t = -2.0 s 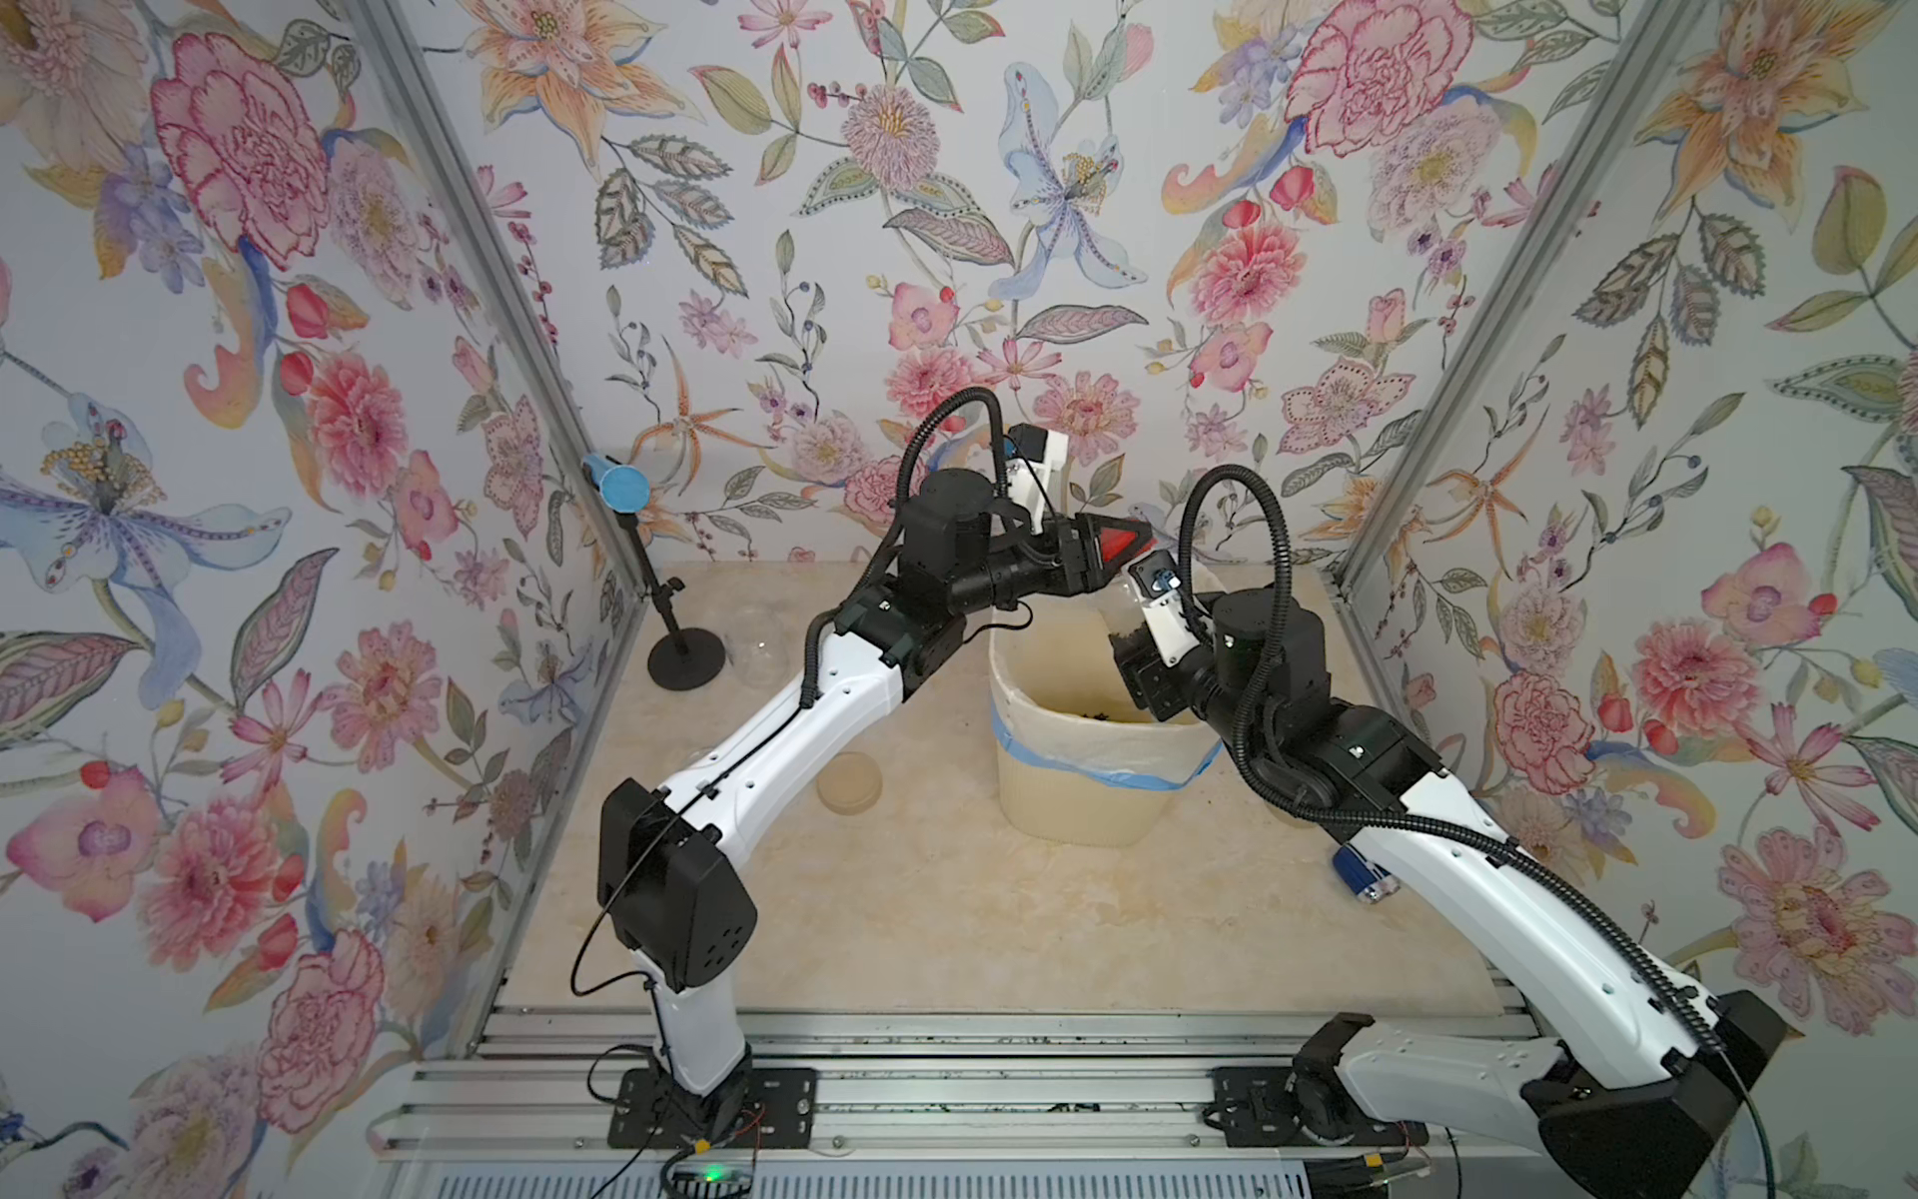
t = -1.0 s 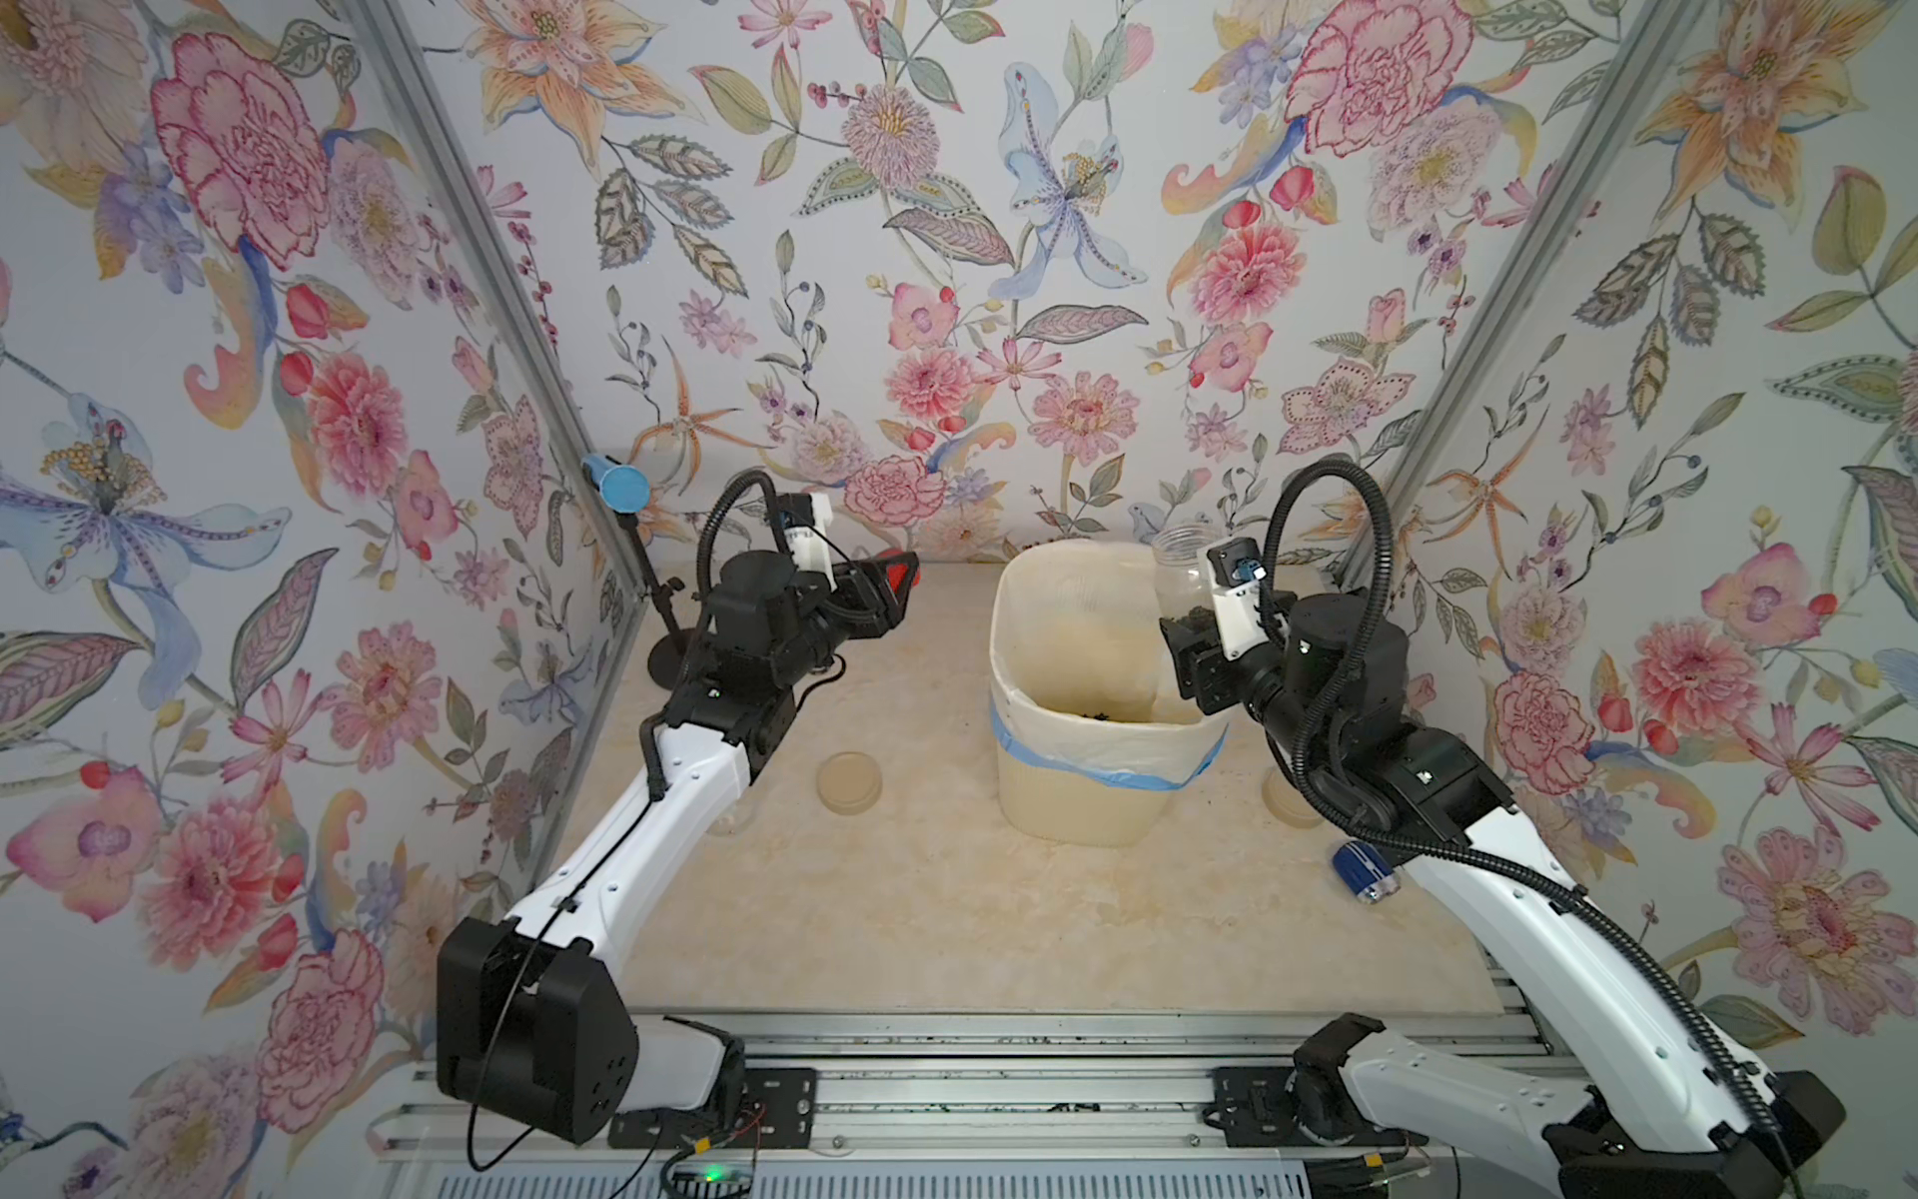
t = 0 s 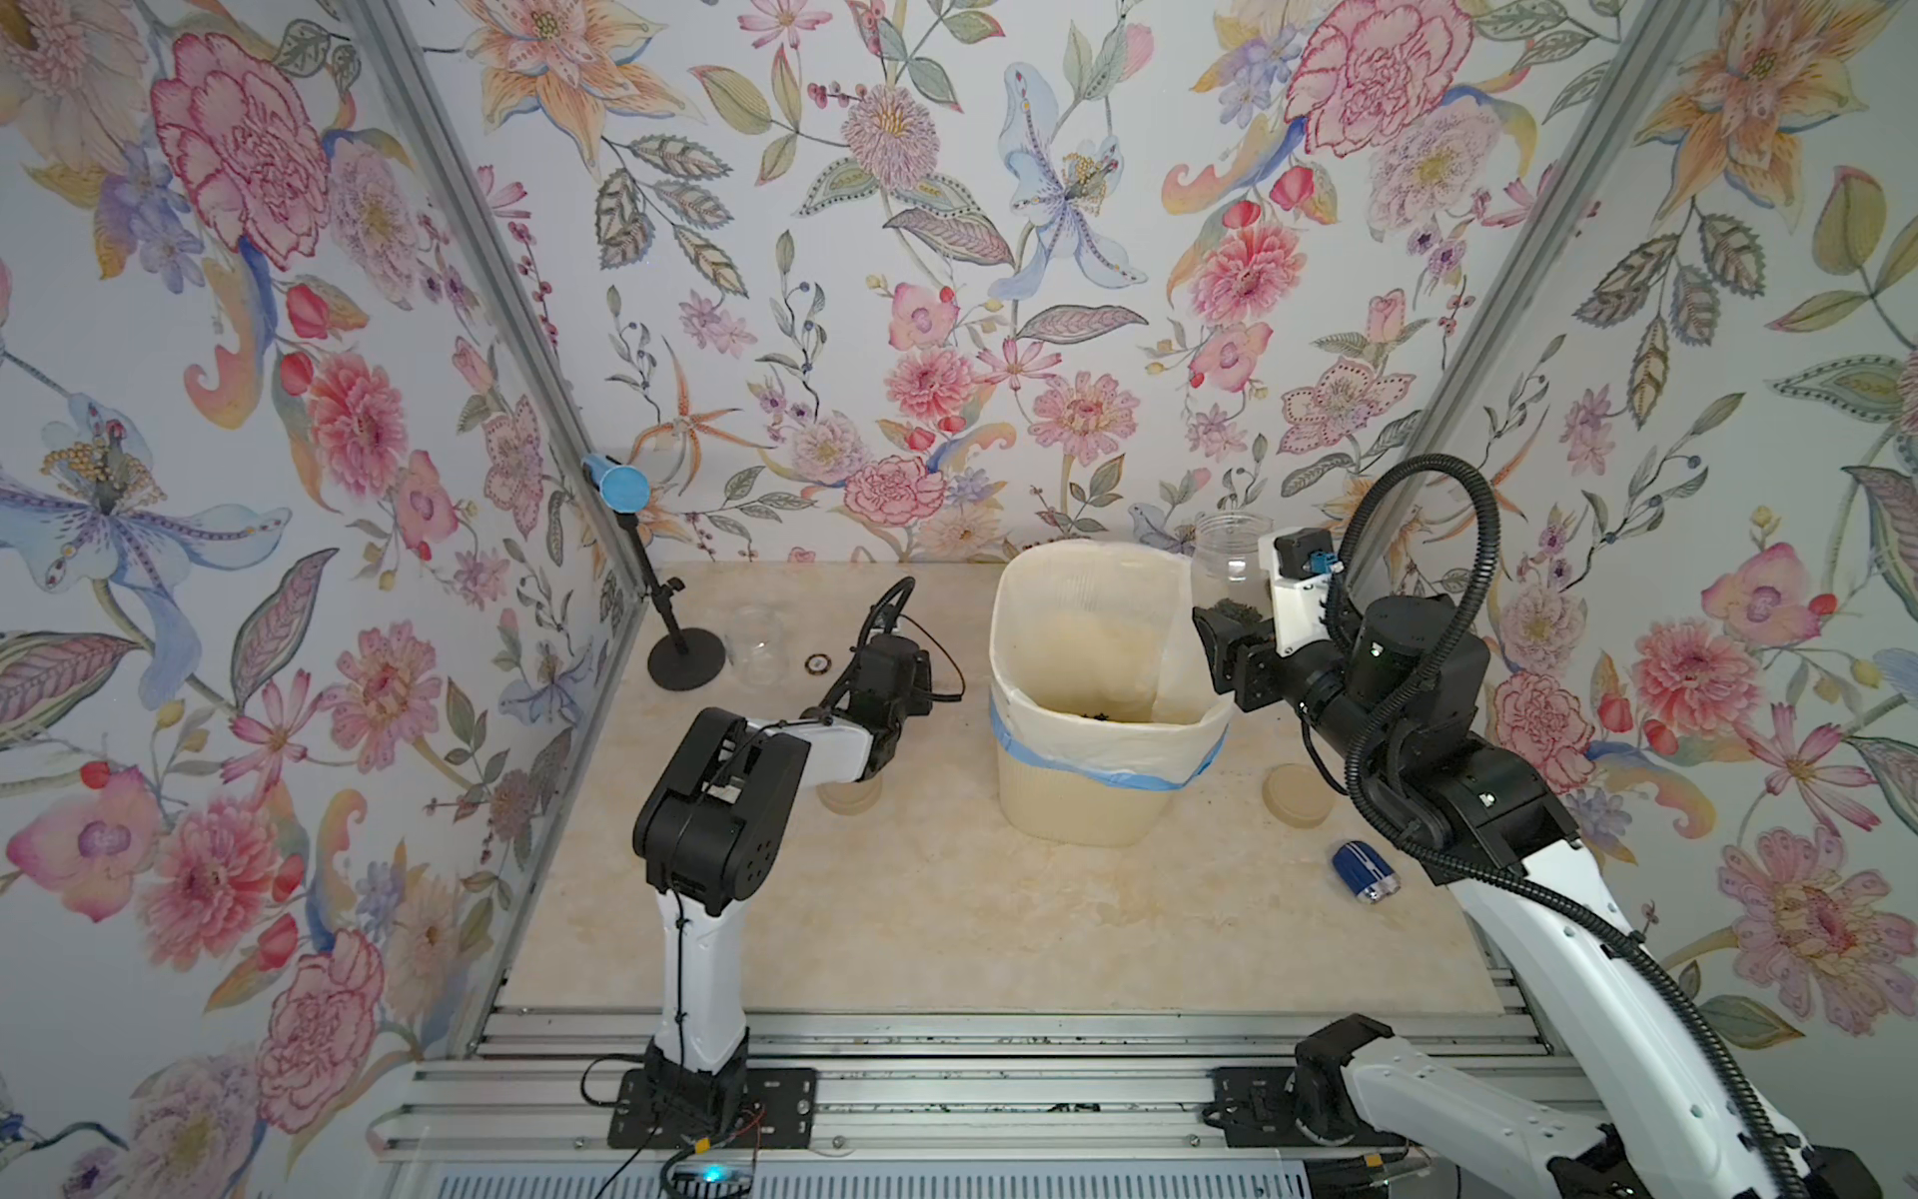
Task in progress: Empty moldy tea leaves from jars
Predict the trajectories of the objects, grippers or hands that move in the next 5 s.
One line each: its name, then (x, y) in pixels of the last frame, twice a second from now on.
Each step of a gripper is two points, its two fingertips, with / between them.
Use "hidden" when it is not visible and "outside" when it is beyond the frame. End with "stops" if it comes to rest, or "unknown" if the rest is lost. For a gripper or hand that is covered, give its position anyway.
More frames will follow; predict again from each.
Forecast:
clear plastic jar: (1229, 570) (1232, 568) (1227, 574) (1177, 581) (1134, 606) hidden hidden hidden hidden (1142, 611) (1140, 620)
robot's left gripper: (878, 667)/(919, 665) (863, 681)/(902, 676) (857, 682)/(919, 676) (854, 554)/(920, 550) (897, 536)/(952, 537) (915, 565)/(959, 564) (912, 556)/(951, 556) (909, 567)/(944, 563) stops
robot's right gripper: (1197, 611)/(1264, 588) (1203, 610)/(1270, 587) (1201, 617)/(1268, 593) (1173, 629)/(1232, 592) (1135, 632)/(1165, 574) (1184, 649)/(1181, 592) (1180, 611)/(1165, 557) (1186, 611)/(1163, 559) (1215, 607)/(1199, 549) (1205, 611)/(1188, 553) (1197, 616)/(1179, 559)

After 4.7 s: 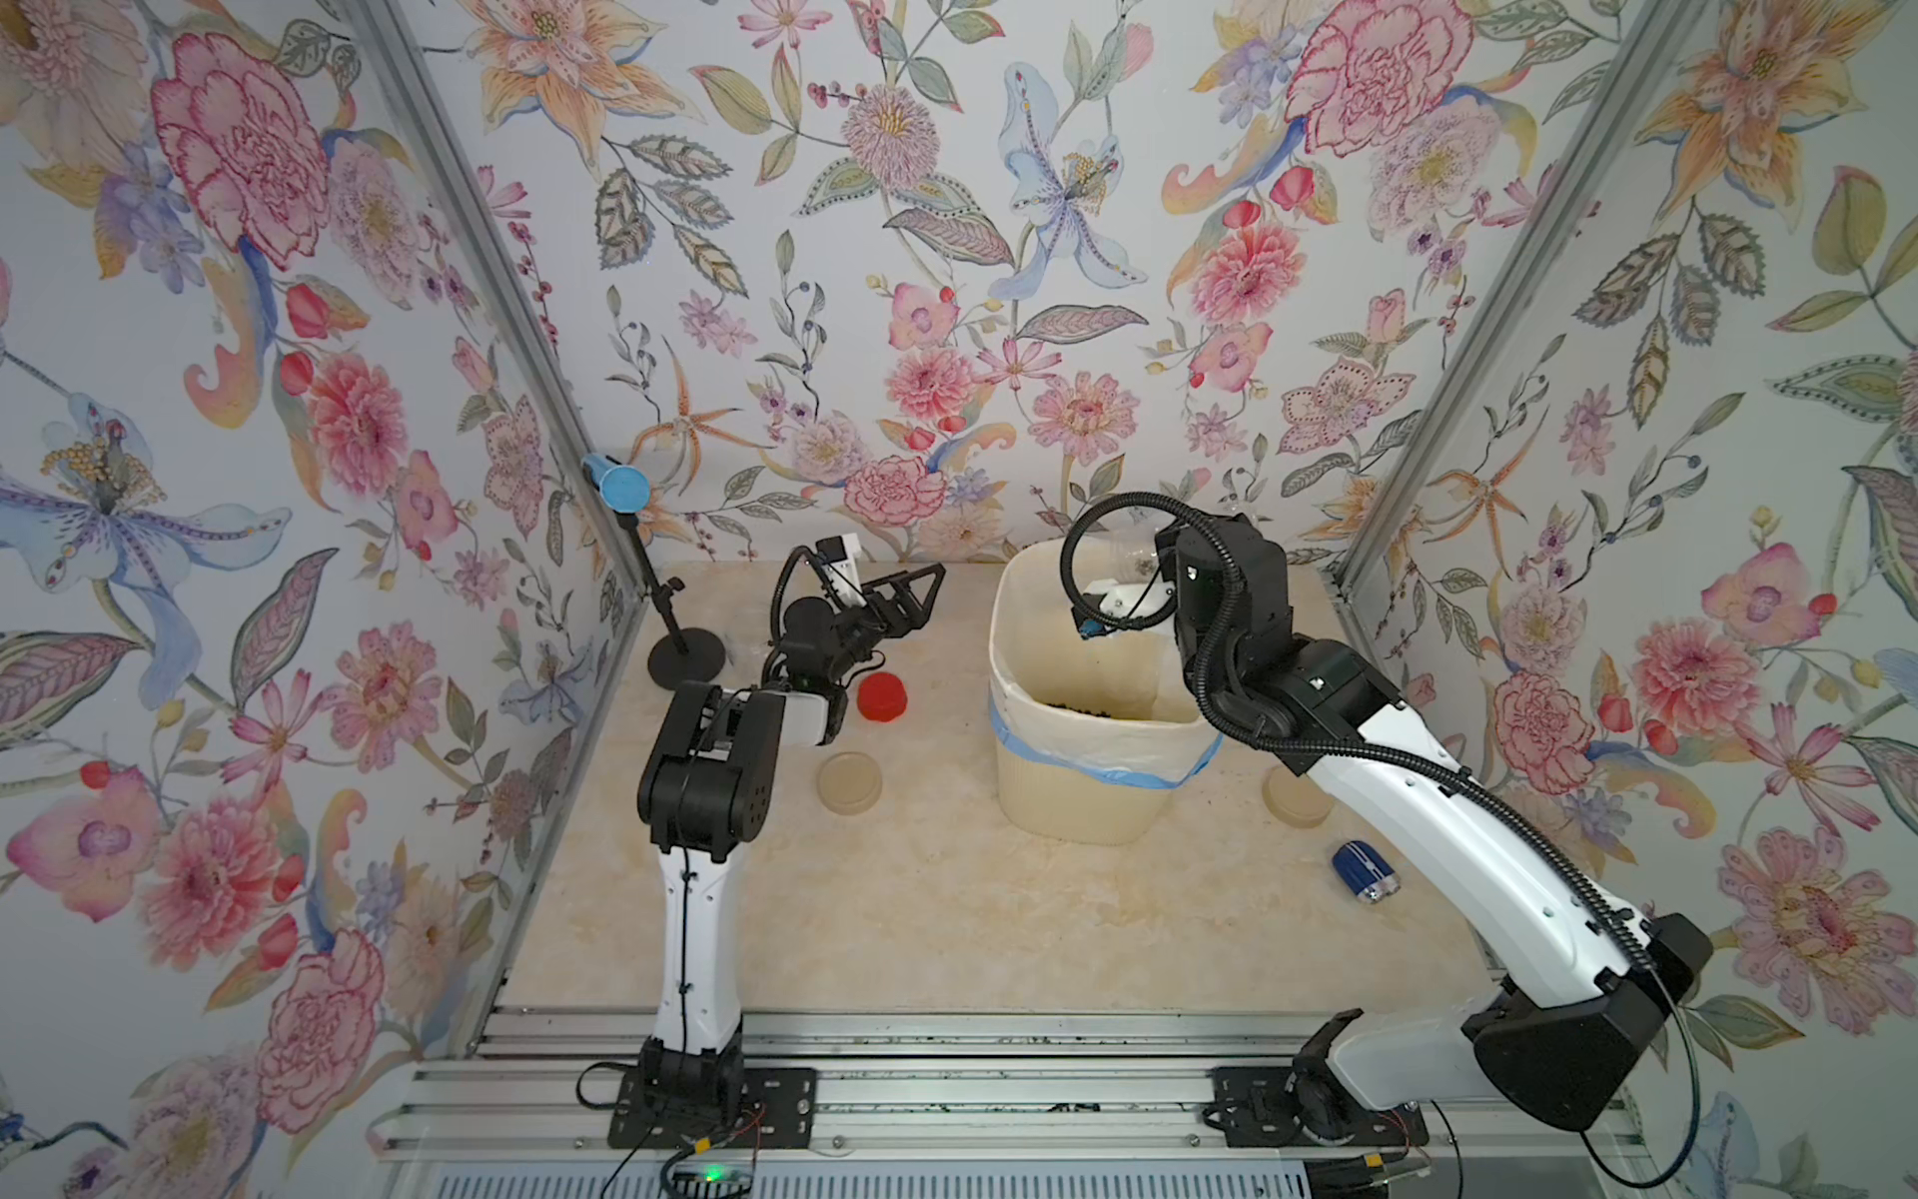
clear plastic jar: (1142, 611) (1138, 625) (1134, 639) (1146, 616) (1173, 563) (1223, 510) (1311, 495) (1380, 552) (1385, 606) (1351, 613) (1334, 606)
robot's right gripper: (1202, 576)/(1190, 516) (1202, 581)/(1190, 521) (1207, 594)/(1199, 533) (1189, 610)/(1180, 551) (1181, 623)/(1168, 564) (1224, 512)/(1282, 452) (1272, 505)/(1332, 485) (1324, 577)/(1381, 576) (1347, 615)/(1404, 624) (1317, 615)/(1367, 625) (1280, 609)/(1327, 617)

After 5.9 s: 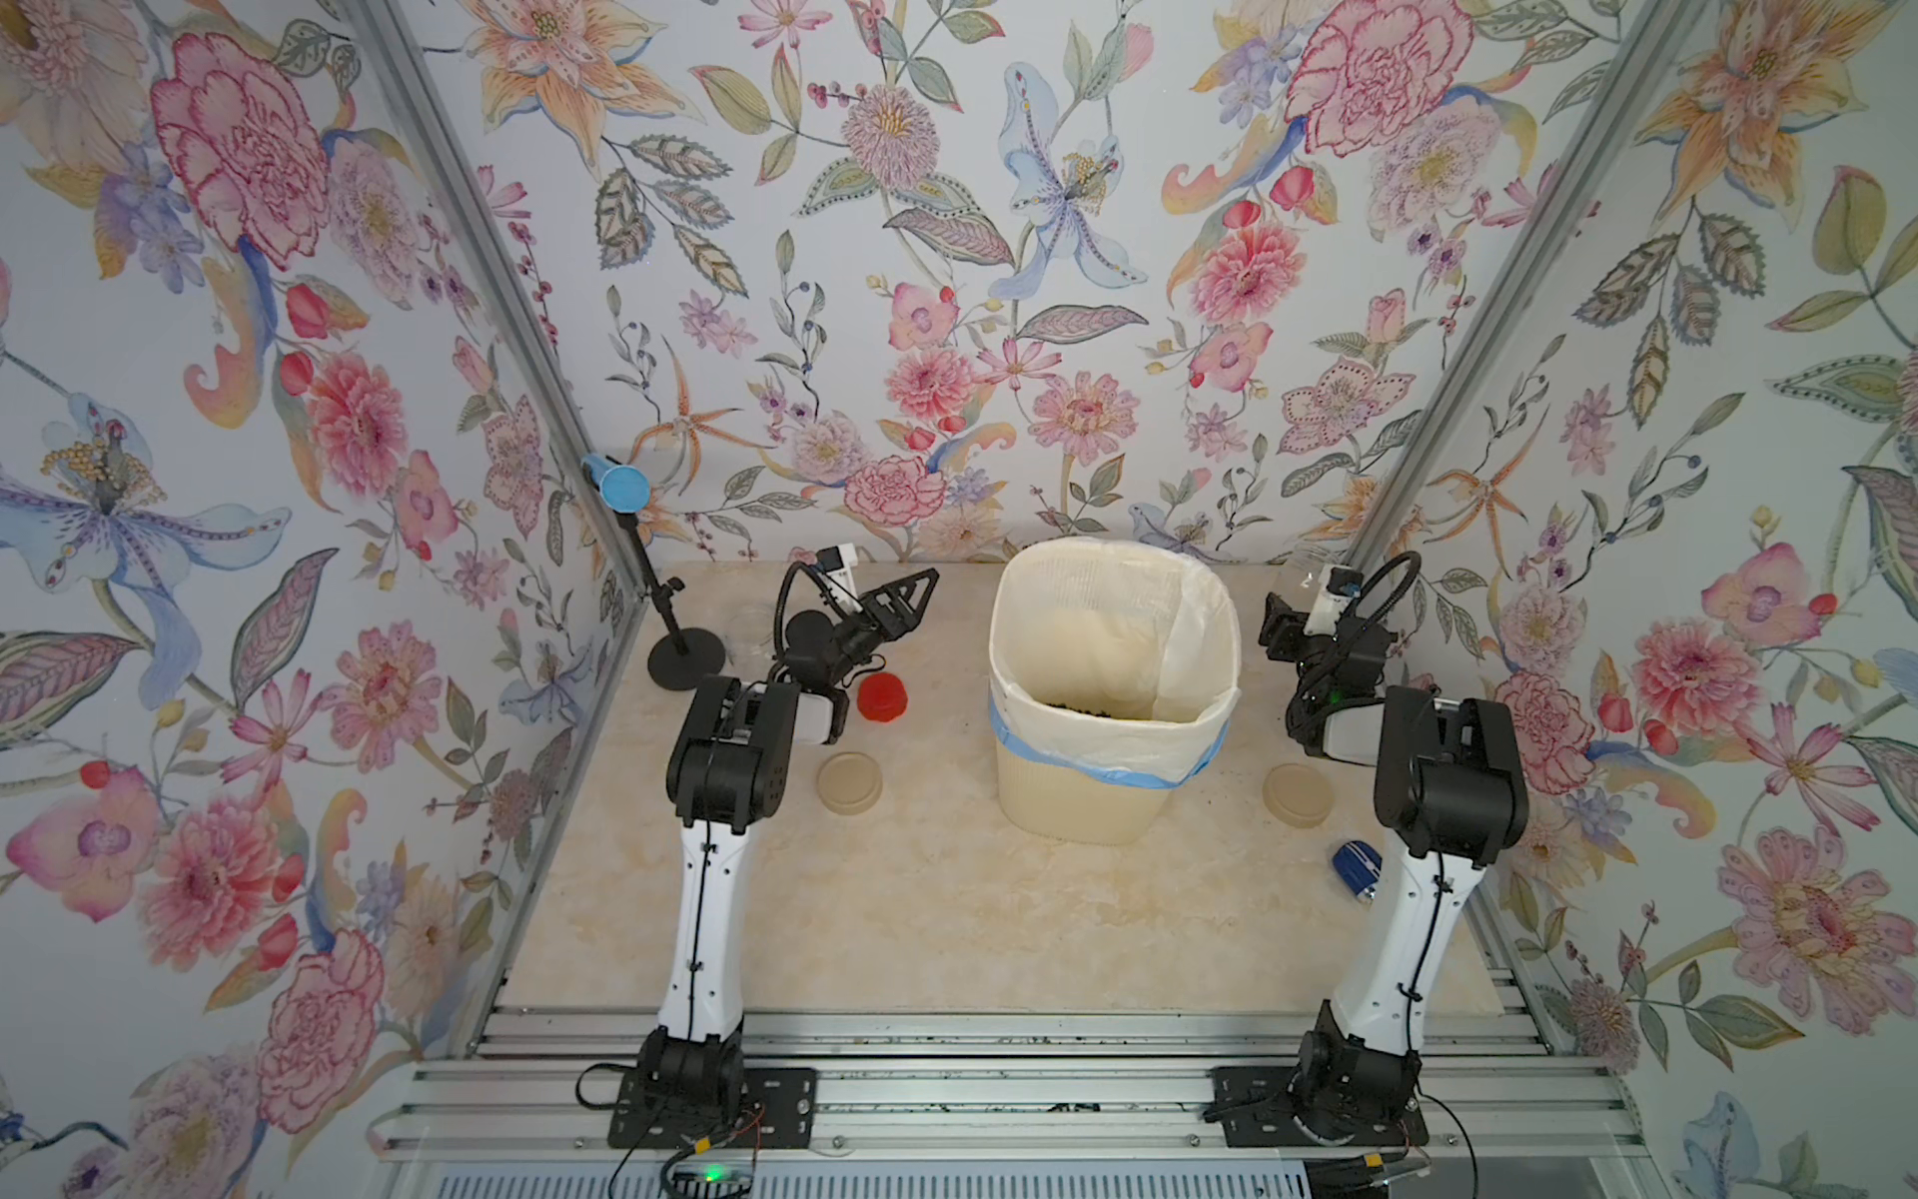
clear plastic jar: (1304, 594) (1332, 606) (1337, 604) (1265, 607) (1232, 611) (1226, 611) (1226, 611) (1219, 604) (1109, 545) (883, 485) (809, 594)
robot's left gripper: (914, 580)/(935, 572) (900, 544)/(939, 537) (1074, 429)/(1135, 474) (1141, 526)/(1196, 577) (1180, 573)/(1229, 629) (1197, 563)/(1247, 623) (1207, 570)/(1241, 612) (1208, 562)/(1241, 604) (1113, 504)/(1154, 536) (838, 453)/(896, 464) (787, 583)/(837, 586)
robot's right gripper: (1271, 595)/(1317, 600) (1293, 625)/(1344, 630) (1297, 612)/(1363, 604) (1223, 627)/(1289, 599) (1194, 637)/(1258, 602) (1186, 643)/(1249, 607) (1186, 644)/(1249, 608) (1174, 649)/(1263, 598) (1192, 644)/(1284, 594) (1203, 643)/(1294, 599) (1216, 629)/(1311, 594)

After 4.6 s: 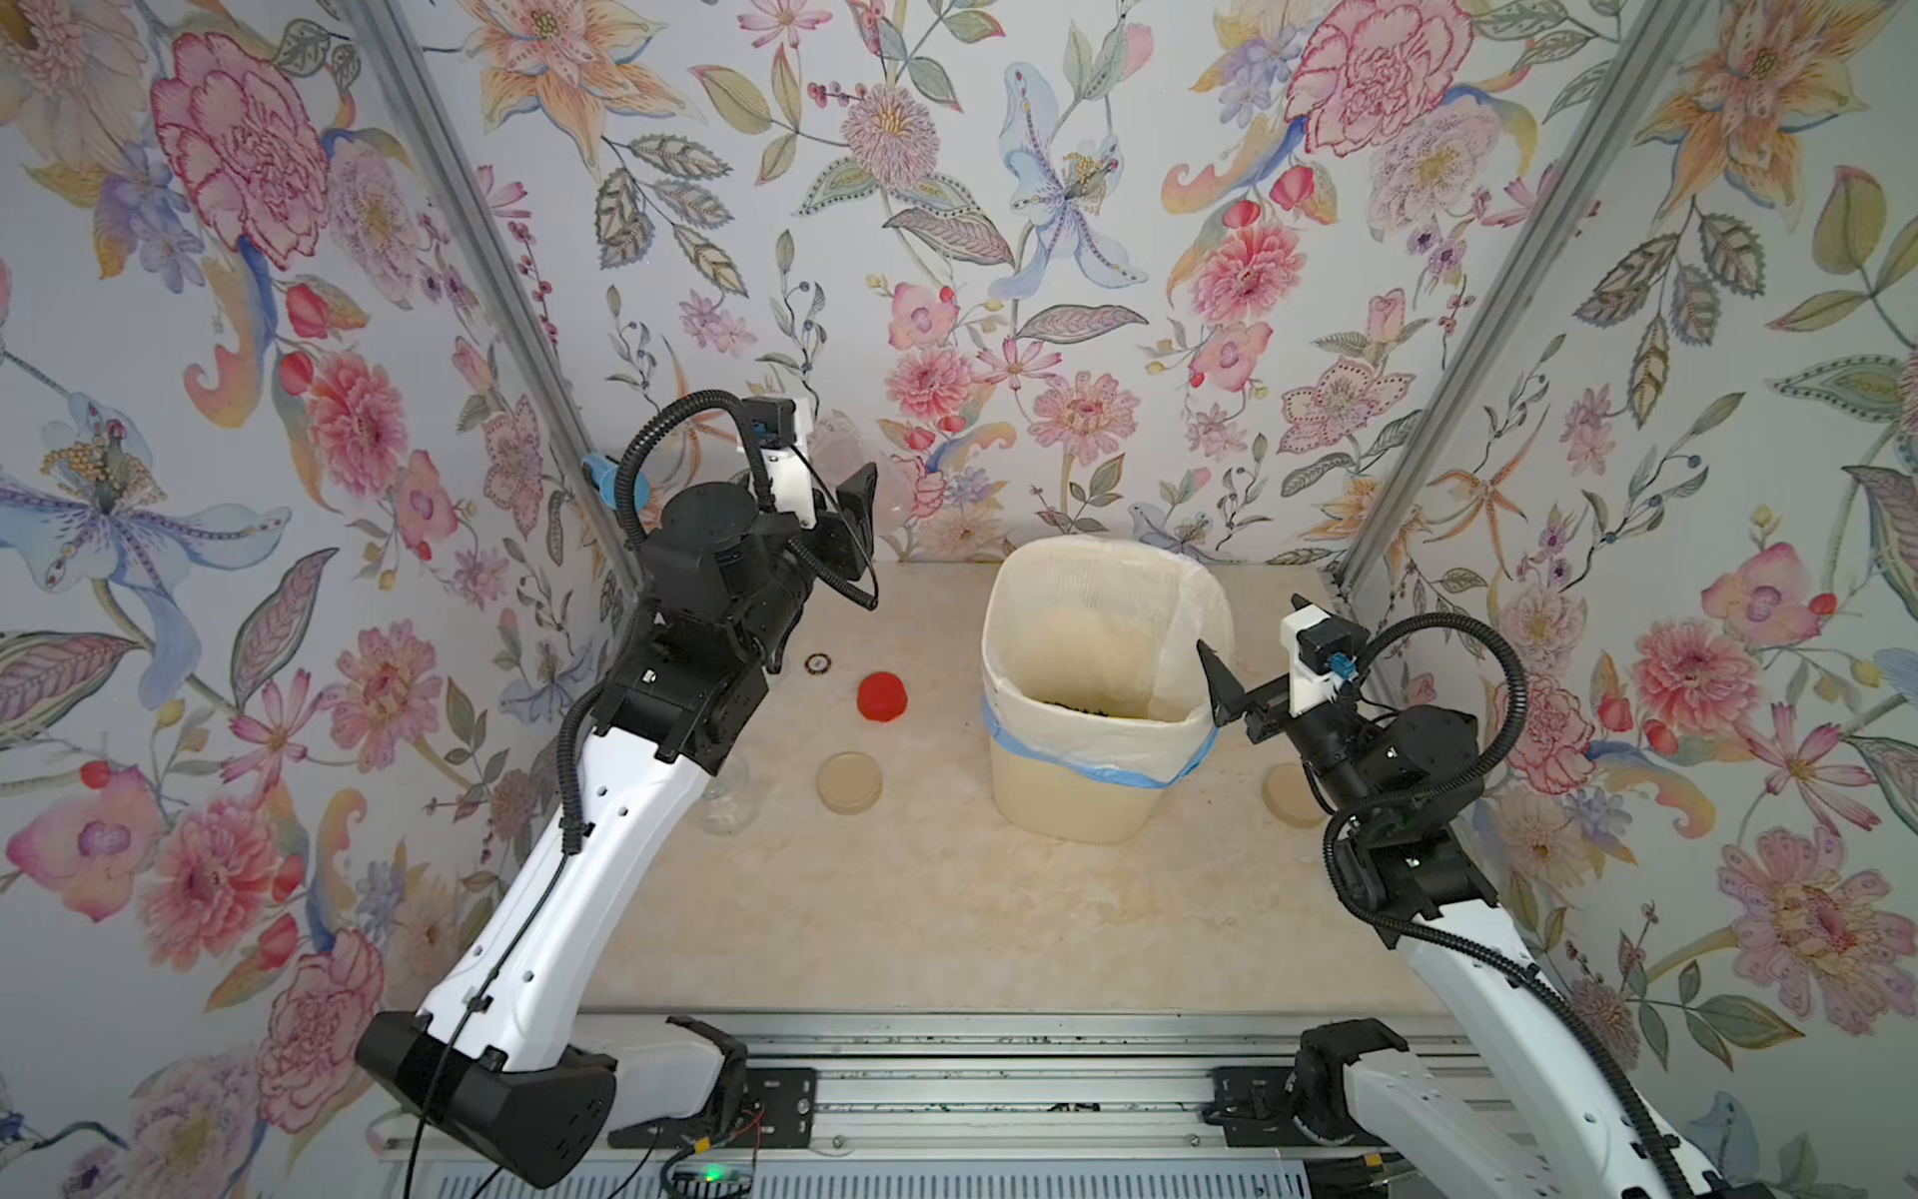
clear plastic jar: (833, 474) (803, 623) (803, 701) stops
robot's left gripper: (816, 462)/(874, 470) (778, 597)/(827, 599) (779, 678)/(822, 676) (779, 680)/(820, 676) (779, 679)/(829, 674) (770, 670)/(840, 664) (704, 624)/(789, 616) (699, 694)/(781, 679) (752, 752)/(821, 735) (728, 764)/(799, 741) (711, 724)/(785, 700)
robot's right gripper: (1201, 642)/(1291, 600) (1221, 624)/(1317, 591) (1239, 626)/(1337, 591) (1240, 632)/(1336, 597) (1243, 629)/(1338, 597) (1247, 628)/(1341, 597) (1299, 618)/(1401, 615) (1329, 669)/(1424, 688) stops

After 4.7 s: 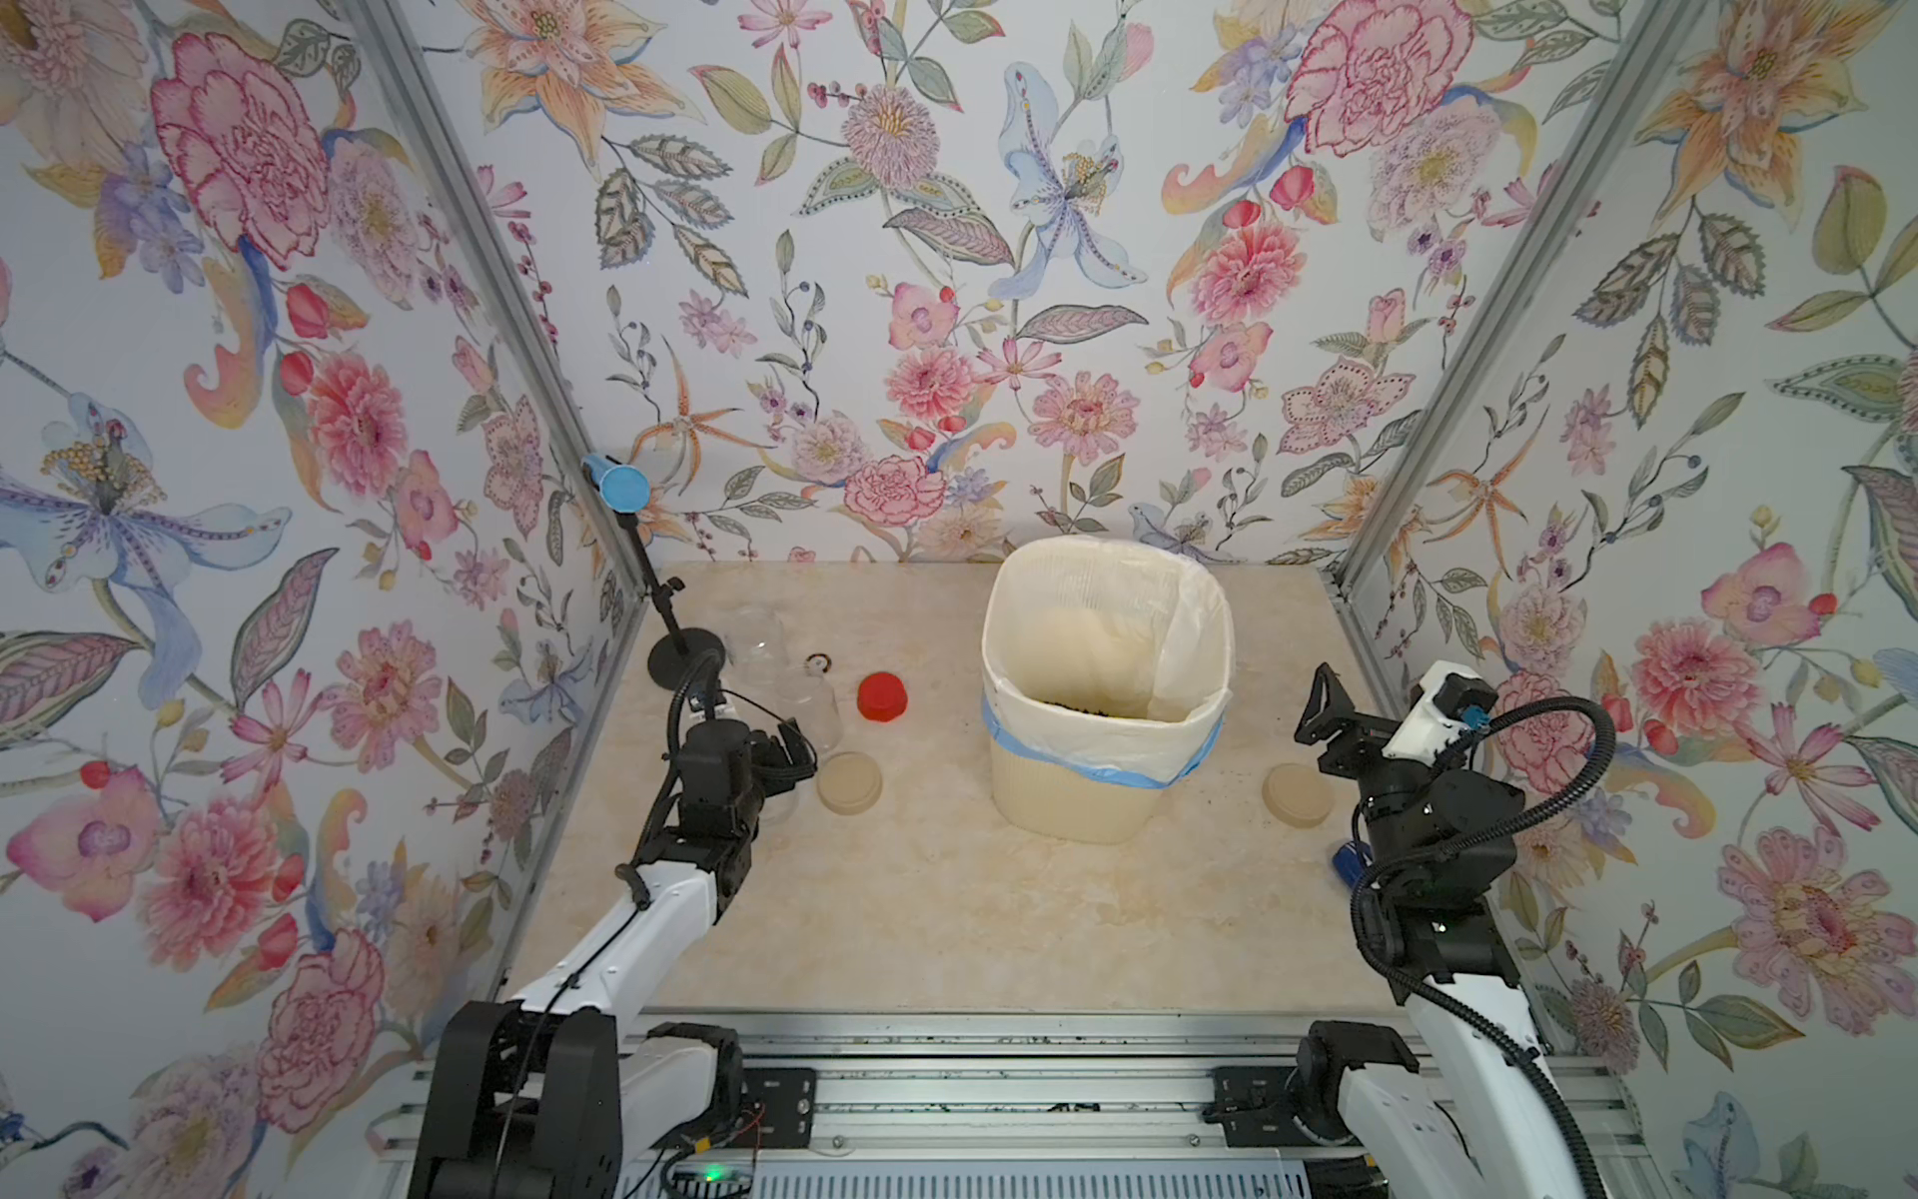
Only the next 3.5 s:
clear glass jar: hidden hidden hidden (776, 773) (805, 768) (827, 764) stops
tan round lid: (848, 782) (849, 782) (850, 782) (851, 782) (874, 782) (893, 782) stops
robot's left gripper: (721, 748)/(793, 725) (666, 723)/(743, 691) (697, 779)/(754, 740) (746, 770)/(795, 737) (790, 772)/(840, 744) (674, 737)/(739, 703) (633, 739)/(712, 715) (690, 745)/(770, 740)
robot's right gripper: (1323, 667)/(1413, 688) (1324, 667)/(1414, 687) (1322, 667)/(1411, 687) (1321, 669)/(1410, 689) (1319, 672)/(1407, 691) (1320, 670)/(1406, 694) (1294, 687)/(1375, 710) (1263, 702)/(1340, 717)

